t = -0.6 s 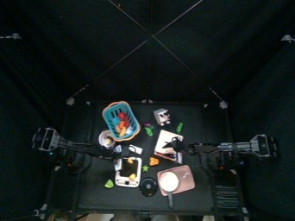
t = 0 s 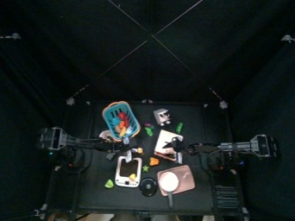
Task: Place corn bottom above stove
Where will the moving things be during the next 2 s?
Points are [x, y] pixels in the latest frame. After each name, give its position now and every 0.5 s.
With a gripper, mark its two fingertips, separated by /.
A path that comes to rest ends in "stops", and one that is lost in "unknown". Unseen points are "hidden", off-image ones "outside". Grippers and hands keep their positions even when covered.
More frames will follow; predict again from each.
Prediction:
yellow toy corn piece: [140, 150] [147, 144] [148, 145] [147, 149] [147, 152]
robot's left gripper: [142, 146]/[143, 155] [150, 141]/[152, 149] stops

